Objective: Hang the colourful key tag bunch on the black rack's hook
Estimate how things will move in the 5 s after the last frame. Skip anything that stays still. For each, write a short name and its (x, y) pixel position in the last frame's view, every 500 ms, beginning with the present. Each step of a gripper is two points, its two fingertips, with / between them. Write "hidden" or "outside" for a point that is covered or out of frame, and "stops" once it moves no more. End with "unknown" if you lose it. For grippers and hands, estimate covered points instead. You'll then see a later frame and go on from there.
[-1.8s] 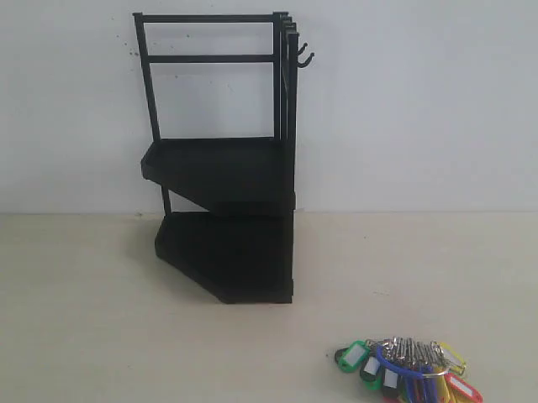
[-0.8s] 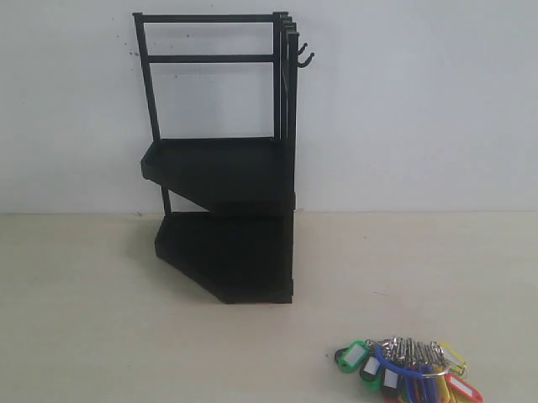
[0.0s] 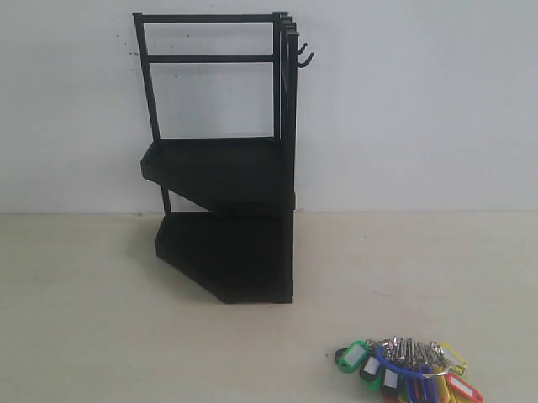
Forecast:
colourful key tag bunch: (409, 372) (409, 372) (409, 372) (409, 372) (409, 372) (409, 372) (409, 371) (408, 369) (407, 368) (408, 362) (409, 358)
robot's right gripper: outside outside outside (494, 281)/(495, 280) (427, 340)/(437, 296) (420, 393)/(426, 349) (414, 387)/(417, 344) (405, 380)/(409, 336) (406, 387)/(410, 344) (409, 376)/(412, 347) (399, 369)/(404, 334)

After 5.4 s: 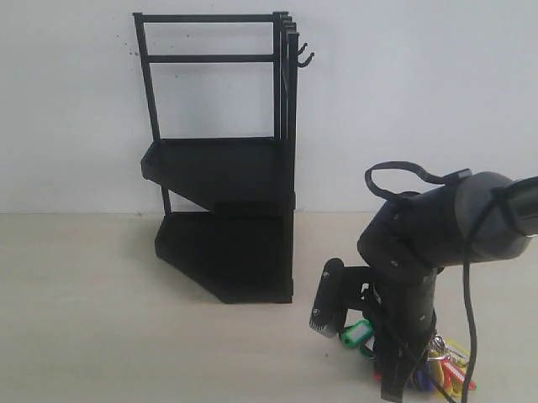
colourful key tag bunch: (409, 358) (409, 358) (409, 358) (408, 295) (406, 215) (426, 190) (446, 166) (437, 133) (392, 120) (349, 115) (290, 113)
robot's right gripper: (399, 372)/(404, 337) (396, 372)/(402, 337) (396, 374)/(405, 342) (411, 347)/(412, 343) (428, 174)/(431, 173) (486, 49)/(489, 51) (501, 58)/(504, 59) (474, 81)/(477, 81) (408, 76)/(411, 75) (353, 72)/(355, 71) (297, 67)/(300, 67)

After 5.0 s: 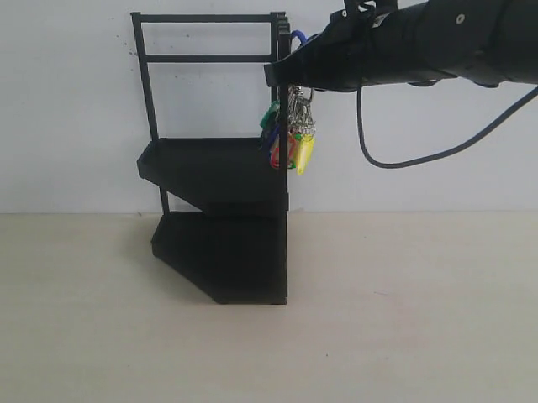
colourful key tag bunch: (290, 113) (295, 114) (306, 130) (294, 134) stops
robot's right gripper: (297, 67)/(300, 67) (296, 72)/(298, 72) (305, 89)/(307, 89) (289, 92)/(323, 85) (336, 43)/(336, 43) outside outside stops

